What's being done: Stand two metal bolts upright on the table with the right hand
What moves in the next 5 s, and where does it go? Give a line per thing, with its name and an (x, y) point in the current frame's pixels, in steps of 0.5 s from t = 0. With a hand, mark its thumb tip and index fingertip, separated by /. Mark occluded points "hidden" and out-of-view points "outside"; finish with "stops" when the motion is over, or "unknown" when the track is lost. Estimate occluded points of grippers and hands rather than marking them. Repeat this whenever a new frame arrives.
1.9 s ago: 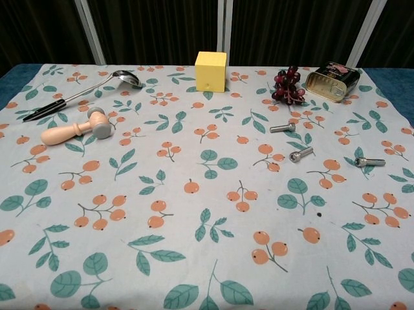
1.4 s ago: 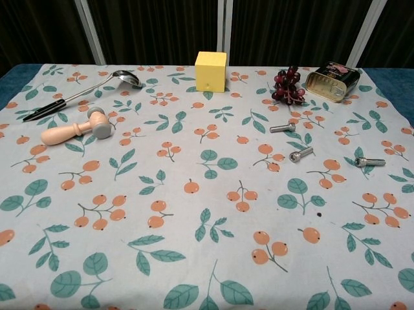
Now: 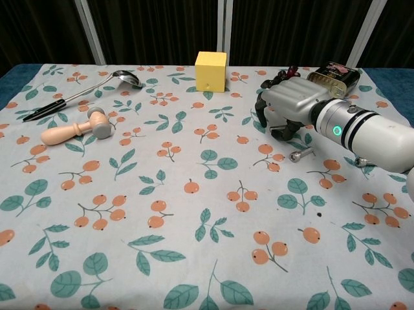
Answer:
silver metal bolt: (283, 128) (281, 125) (264, 121) (251, 123) stops
five-fingered robot hand: (272, 132)/(265, 126) (275, 132)/(267, 130) (263, 121)/(257, 116) (250, 118)/(244, 114) (249, 117)/(244, 114) (251, 114)/(243, 110) (269, 109)/(254, 96) (317, 134)/(300, 118) (317, 154)/(302, 141) (312, 154)/(301, 144) (310, 153)/(303, 147)

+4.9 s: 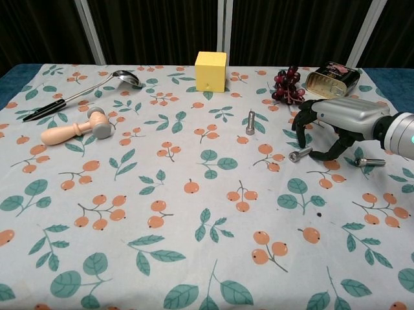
silver metal bolt: (300, 154) (301, 148) (300, 140) (292, 140) (288, 148) (286, 150) stops
five-fingered robot hand: (310, 154)/(303, 147) (311, 144)/(305, 139) (308, 132)/(301, 128) (299, 130)/(290, 129) (294, 138)/(283, 137) (292, 140)/(279, 139) (290, 145)/(278, 143) (295, 143)/(276, 139) (320, 121)/(296, 94) (388, 146)/(380, 131) (384, 160)/(377, 149)

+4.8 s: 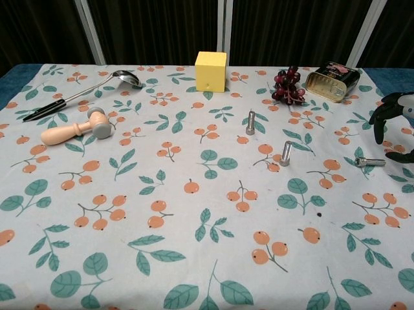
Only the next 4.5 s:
silver metal bolt: (369, 162) (369, 162) (369, 162) (367, 141) (337, 131) (328, 137) (328, 140) stops
five-fingered robot hand: (386, 154)/(379, 143) (381, 168)/(375, 158) (379, 165)/(373, 157) (377, 138)/(370, 134) (345, 126)/(338, 122) (336, 131)/(329, 127) (335, 133)/(328, 131) (339, 137)/(328, 132) (353, 131)/(336, 112) (393, 95)/(375, 50)

